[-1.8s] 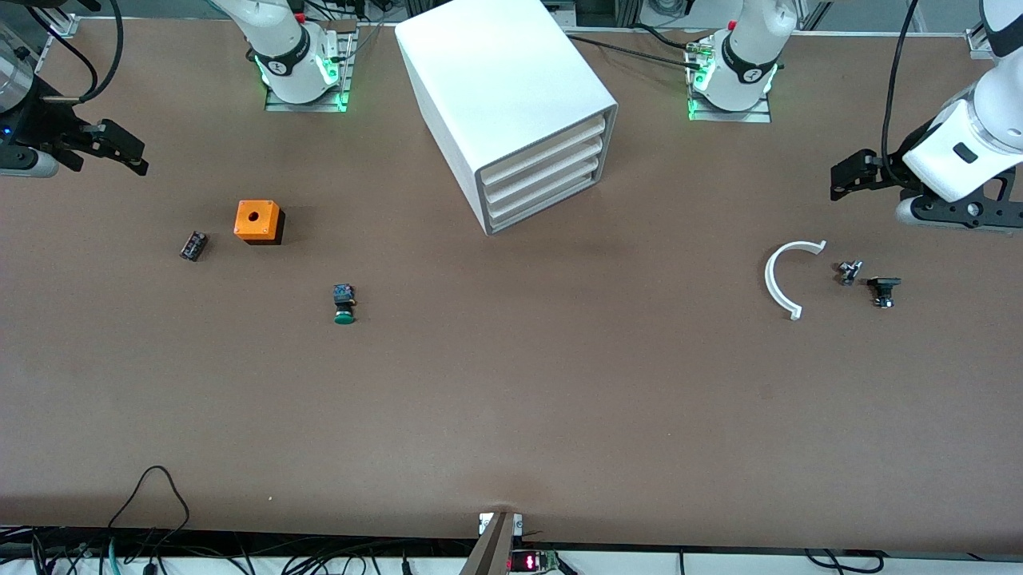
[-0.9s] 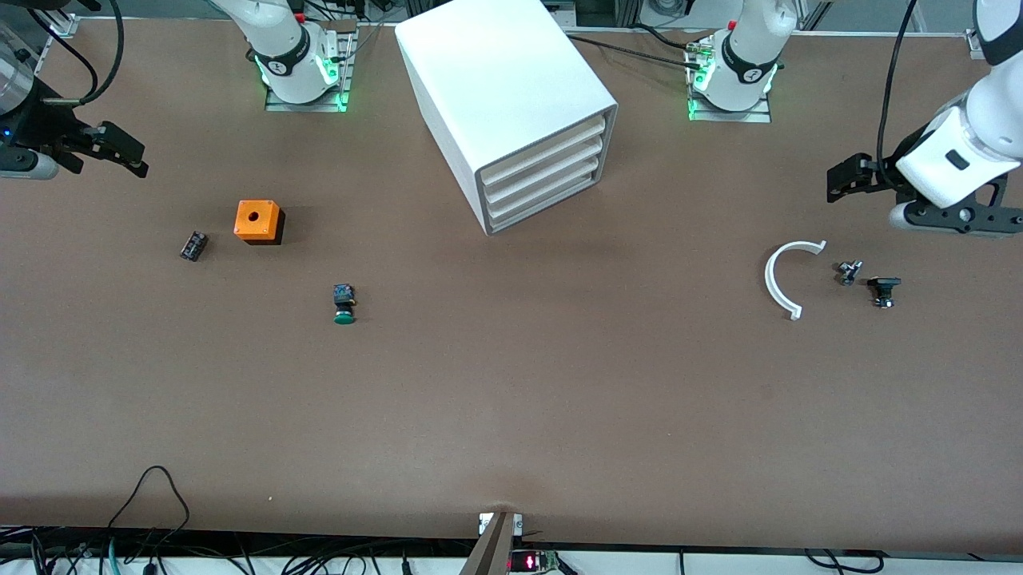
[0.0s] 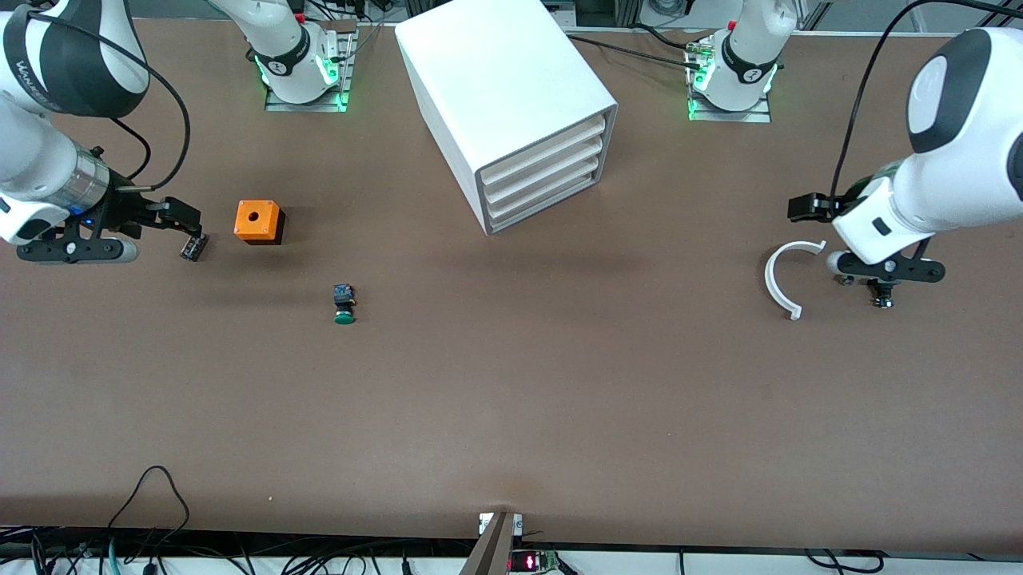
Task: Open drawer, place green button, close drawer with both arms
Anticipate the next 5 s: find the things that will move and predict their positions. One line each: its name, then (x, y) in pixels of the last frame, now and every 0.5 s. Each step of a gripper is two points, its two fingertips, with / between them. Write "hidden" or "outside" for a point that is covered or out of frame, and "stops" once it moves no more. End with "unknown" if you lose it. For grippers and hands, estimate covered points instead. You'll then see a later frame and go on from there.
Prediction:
green push button: (344, 303) (344, 303) (344, 303) (344, 303) (344, 303) (344, 303) (344, 303) (344, 303) (344, 314) (354, 320) (420, 294)
white drawer: (524, 166) (524, 166) (524, 166) (524, 166) (524, 166) (524, 166) (545, 195) (564, 222) stops
robot's left gripper: (795, 215)/(854, 221) (705, 209)/(751, 218) (612, 200)/(646, 210) (581, 199)/(604, 210) (554, 185)/(573, 195) (554, 178)/(561, 181) (577, 223)/(585, 226) (598, 252)/(608, 255) (614, 280)/(643, 290) (708, 277)/(748, 298) (850, 195)/(909, 219)
robot's right gripper: (140, 233)/(196, 232) (181, 254)/(234, 250) (239, 286)/(287, 279) (285, 305)/(328, 298) (311, 304)/(352, 298) (314, 303)/(355, 297) (322, 300)/(361, 294) (338, 301)/(356, 299) (340, 313)/(358, 309) (326, 322)/(347, 314) (409, 297)/(427, 281)

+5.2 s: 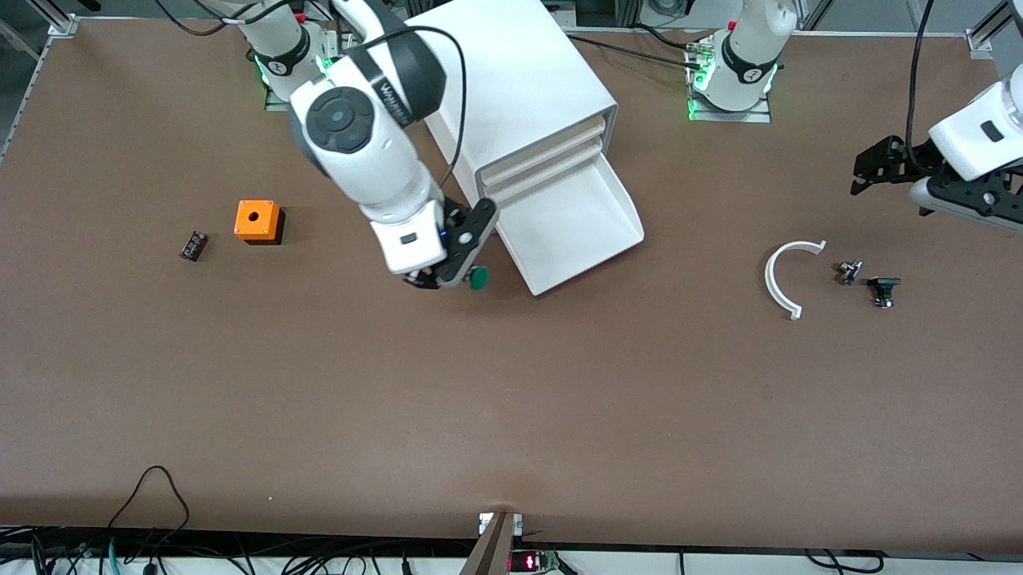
green push button: (464, 275) (518, 245) (561, 228) (566, 235) (564, 238) (564, 238) (564, 238) (564, 238) (564, 238) (552, 217) hidden
white drawer: (566, 225) (566, 225) (566, 225) (566, 225) (566, 225) (566, 225) (566, 225) (566, 225) (566, 225) (551, 204) (524, 166)
robot's left gripper: (854, 190)/(917, 209) (847, 200)/(908, 215) (848, 200)/(910, 215) (848, 199)/(910, 215) (849, 200)/(911, 215) (845, 203)/(907, 219) (807, 215)/(869, 233) (692, 291)/(746, 298) (624, 313)/(667, 311) (575, 268)/(614, 266) (538, 213)/(577, 213)
robot's right gripper: (452, 281)/(464, 261) (527, 248)/(526, 228) (551, 243)/(545, 225) (561, 249)/(553, 233) (561, 249)/(553, 234) (568, 258)/(551, 223) (528, 264)/(517, 221) (455, 289)/(469, 239) (361, 316)/(405, 276) (301, 276)/(360, 266) (163, 295)/(225, 303)

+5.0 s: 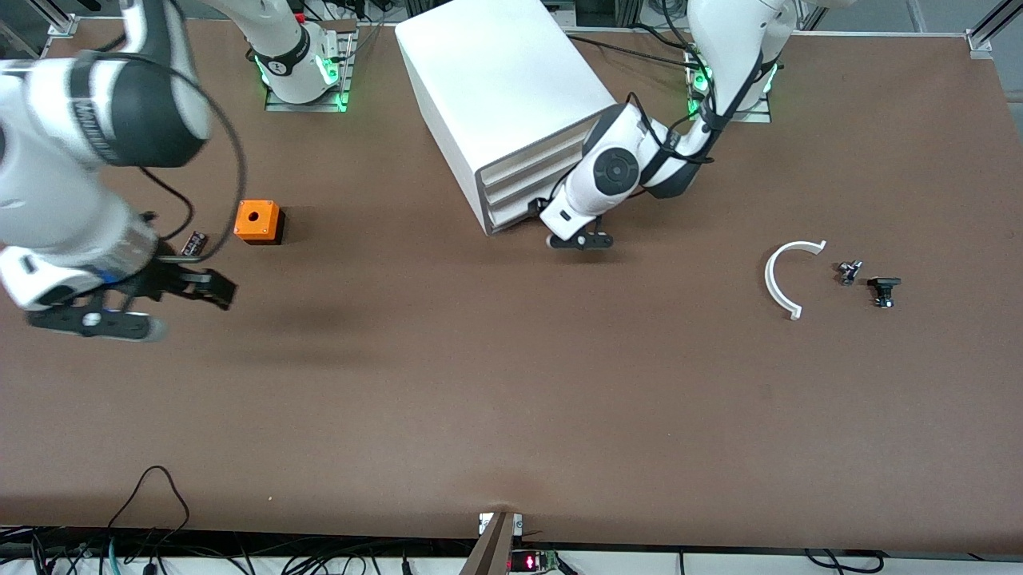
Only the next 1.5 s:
robot's left gripper: (538, 213)/(577, 213) (547, 226)/(586, 223) (681, 265)/(726, 261) (792, 203)/(850, 196)
robot's right gripper: (163, 295)/(225, 303) (120, 274)/(179, 288) (83, 244)/(139, 260) (72, 228)/(131, 238)

